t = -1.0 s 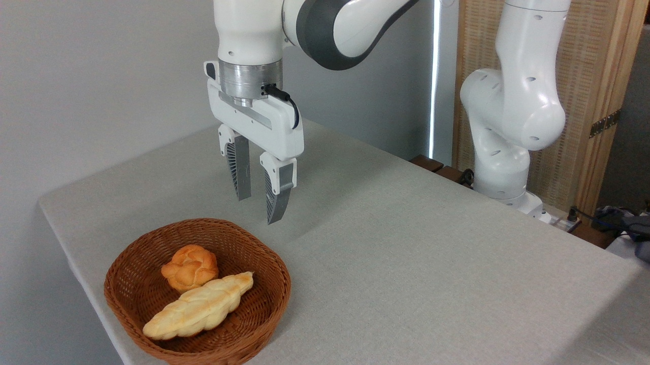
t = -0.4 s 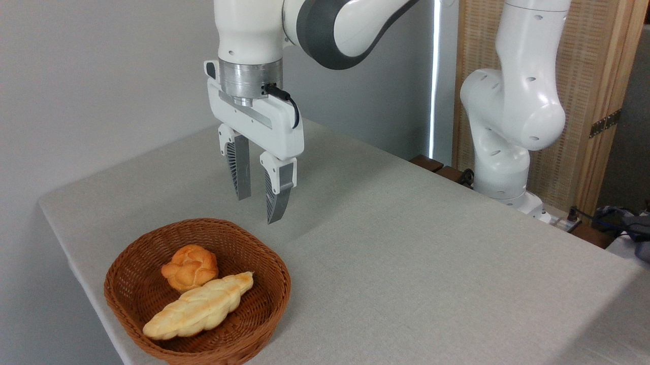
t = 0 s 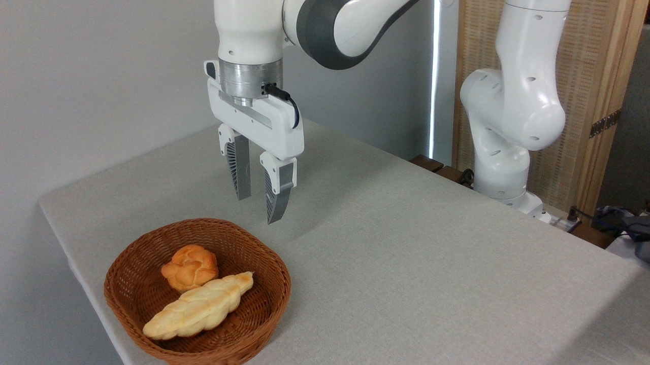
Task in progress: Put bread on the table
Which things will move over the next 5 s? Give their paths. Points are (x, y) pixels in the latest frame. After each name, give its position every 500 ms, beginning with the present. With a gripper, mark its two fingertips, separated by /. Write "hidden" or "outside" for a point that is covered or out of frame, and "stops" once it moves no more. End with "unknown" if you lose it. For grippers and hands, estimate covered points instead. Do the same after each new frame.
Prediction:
robot gripper: (244, 199)/(273, 223) (250, 199)/(279, 222) (247, 199)/(278, 222) (237, 204)/(268, 229) (217, 226)/(248, 252) (198, 248)/(227, 276) (179, 237)/(200, 264) (182, 243)/(202, 271) (182, 252)/(201, 279) (183, 254)/(198, 275) (183, 255)/(195, 271)

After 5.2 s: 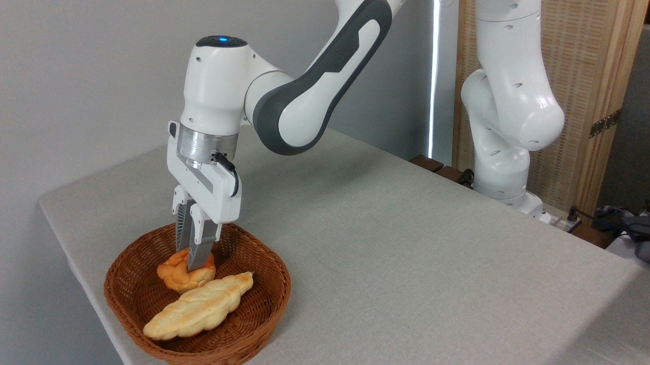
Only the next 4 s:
round orange knotted bread roll: (187, 270) (177, 253) (226, 225) (259, 214) (286, 207) (296, 214) stops
robot gripper: (184, 255)/(194, 270) (175, 237)/(186, 251) (222, 210)/(235, 223) (253, 200)/(266, 212) (278, 196)/(291, 206) (278, 207)/(295, 218) (263, 208)/(285, 223) (248, 210)/(276, 229) (234, 211)/(267, 234)

